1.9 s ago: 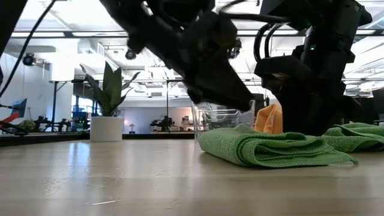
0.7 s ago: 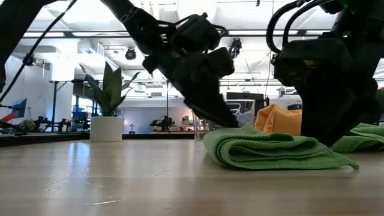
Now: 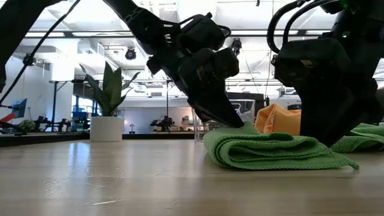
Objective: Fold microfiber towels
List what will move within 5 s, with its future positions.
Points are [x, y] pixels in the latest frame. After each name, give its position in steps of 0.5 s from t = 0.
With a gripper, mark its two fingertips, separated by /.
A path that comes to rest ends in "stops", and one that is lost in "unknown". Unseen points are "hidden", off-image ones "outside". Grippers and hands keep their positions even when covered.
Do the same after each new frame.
folded green microfiber towel: [276, 148] [276, 145] [271, 142] [264, 141] [262, 145] [262, 145] [271, 145] [274, 146] [274, 146] [274, 146] [278, 146]
robot's left gripper: [241, 124]/[241, 123] [260, 101]/[260, 101] [264, 105]/[264, 105] [274, 117]/[274, 117] [280, 102]/[284, 96] [211, 132]/[213, 125] [228, 129]/[230, 120] [218, 128]/[220, 119] [211, 137]/[213, 130] [219, 135]/[221, 128] [224, 138]/[227, 131]
robot's right gripper: [308, 155]/[316, 159] [308, 155]/[316, 159] [307, 155]/[316, 158] [306, 154]/[314, 158] [306, 154]/[315, 158] [333, 153]/[345, 160] [308, 152]/[320, 159] [323, 124]/[335, 135] [309, 133]/[347, 165] [282, 136]/[320, 167] [271, 135]/[304, 163]

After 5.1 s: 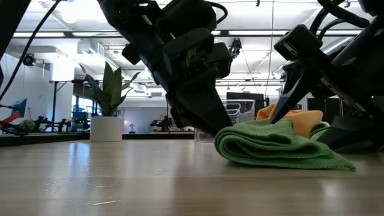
folded green microfiber towel: [280, 146] [288, 146] [296, 146] [300, 146] [305, 146] [274, 108] [232, 64] [215, 68] [214, 81] [213, 90] [214, 90]
robot's left gripper: [227, 135]/[230, 128] [236, 129]/[240, 121] [240, 150]/[245, 141] [242, 148]/[248, 139] [226, 145]/[231, 137] [195, 118]/[198, 114] [151, 100]/[152, 97] [127, 98]/[127, 93] [128, 94]/[125, 88] stops
robot's right gripper: [270, 134]/[303, 163] [271, 135]/[303, 163] [275, 137]/[306, 165] [288, 147]/[306, 163] [298, 154]/[299, 154] [273, 99]/[273, 100] [235, 58]/[235, 58] [220, 61]/[220, 62] [214, 77]/[214, 78] [214, 84]/[214, 84] [214, 85]/[214, 85]

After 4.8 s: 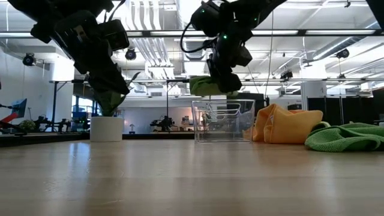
folded green microfiber towel: [212, 86] [216, 95] [208, 110] [213, 117] [215, 123] [215, 126] stops
robot's left gripper: [127, 93]/[124, 87] [127, 93]/[124, 87] [128, 92]/[125, 85] [119, 98]/[116, 91] [120, 97]/[117, 90] [120, 97]/[117, 90] [122, 95]/[118, 88] [139, 81]/[137, 74] [141, 82]/[139, 74] [141, 83]/[141, 75] [144, 85]/[145, 78]
robot's right gripper: [213, 82]/[214, 82] [217, 89]/[217, 90] [205, 106]/[205, 107] [212, 112]/[212, 112] [210, 121]/[210, 121] [209, 121]/[210, 123] [206, 116]/[210, 122] [209, 89]/[212, 94] [197, 62]/[202, 67] [216, 98]/[217, 98] [211, 110]/[211, 108]

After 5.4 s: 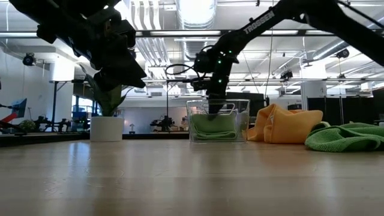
folded green microfiber towel: [214, 127] [214, 125] [214, 124] [215, 127] [217, 130] [218, 130] [218, 130] [218, 131] [219, 132] [223, 132] [226, 133]
clear plastic bin: [218, 121] [218, 121] [218, 121] [218, 121] [218, 121] [218, 121] [218, 121] [218, 121] [219, 121] [224, 121] [228, 121]
robot's left gripper: [144, 86]/[145, 79] [144, 90]/[145, 83] [144, 90]/[145, 83] [143, 93]/[145, 87] [145, 94]/[147, 87] [145, 94]/[147, 87] [146, 93]/[147, 86] [147, 91]/[149, 84] [152, 98]/[154, 91] [165, 92]/[167, 85] [173, 85]/[175, 79]
robot's right gripper: [210, 119]/[209, 118] [210, 115]/[210, 115] [211, 111]/[211, 111] [214, 122]/[214, 122] [215, 128]/[215, 128] [216, 126]/[216, 127] [202, 116]/[202, 116] [202, 132]/[201, 133] [225, 115]/[224, 116] [240, 131]/[238, 131] [223, 110]/[222, 112]

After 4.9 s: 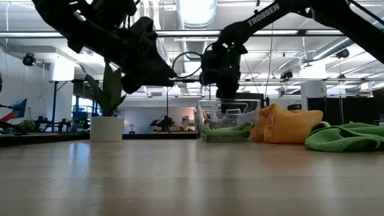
folded green microfiber towel: [226, 133] [227, 133] [227, 133] [227, 133] [222, 132] [214, 132] [208, 133] stops
clear plastic bin: [228, 121] [228, 121] [228, 121] [228, 121] [222, 120] [214, 120] [208, 121] stops
robot's left gripper: [173, 85]/[175, 78] [192, 81]/[194, 77] [220, 100]/[221, 97] [230, 112]/[231, 111] [218, 121]/[218, 121] [192, 129]/[192, 129] [207, 113]/[207, 113] [211, 122]/[211, 122] [194, 132]/[194, 132] [191, 92]/[191, 92] [161, 84]/[161, 84]
robot's right gripper: [223, 110]/[223, 112] [221, 90]/[223, 95] [234, 71]/[235, 75] [244, 95]/[245, 97] [228, 104]/[228, 105] [223, 93]/[223, 94] [223, 95]/[222, 97] [224, 98]/[223, 99] [224, 98]/[223, 99] [209, 77]/[210, 79] [204, 111]/[205, 113]

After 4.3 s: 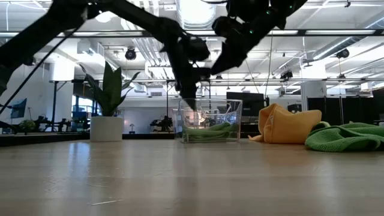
robot's left gripper: [195, 109]/[195, 109] [178, 82]/[178, 82] [143, 79]/[143, 79] [137, 77]/[137, 77] [137, 77]/[137, 77] [138, 77]/[138, 77] [143, 72]/[143, 72] [152, 77]/[152, 77] [152, 76]/[152, 76] [156, 72]/[156, 72] [164, 79]/[164, 79]
robot's right gripper: [211, 73]/[211, 75] [205, 99]/[205, 101] [203, 120]/[204, 122] [204, 127]/[206, 126] [198, 123]/[199, 124] [200, 132]/[202, 130] [200, 108]/[202, 110] [197, 116]/[196, 117] [190, 125]/[189, 125] [189, 115]/[190, 114] [218, 129]/[219, 129]

